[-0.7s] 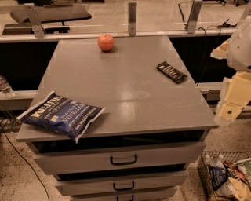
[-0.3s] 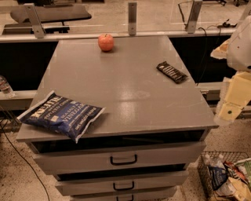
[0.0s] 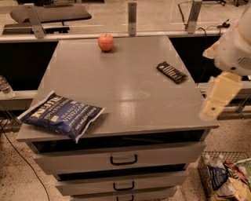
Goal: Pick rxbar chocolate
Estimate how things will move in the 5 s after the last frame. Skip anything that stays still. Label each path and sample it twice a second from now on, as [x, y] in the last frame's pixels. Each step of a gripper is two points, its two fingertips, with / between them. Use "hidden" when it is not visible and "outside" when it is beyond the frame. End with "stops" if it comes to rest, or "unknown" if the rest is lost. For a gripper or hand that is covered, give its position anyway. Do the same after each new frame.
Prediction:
robot gripper: [206, 118]/[204, 110] [194, 96]/[193, 89] [184, 85]/[184, 79] [175, 79]/[175, 75] [166, 74]/[167, 71] [165, 70]/[167, 67] [164, 65]/[167, 63] [159, 71]/[164, 67] [162, 74]/[169, 69] [166, 74]/[173, 69] [166, 74]/[173, 69]

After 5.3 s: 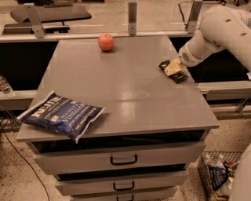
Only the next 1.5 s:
dark chocolate RXBAR: [173, 71] [156, 65] [138, 58] [126, 54]
robot gripper: [167, 74]/[173, 69] [149, 67]/[155, 62] [132, 60]/[138, 56] [121, 55]/[126, 51]

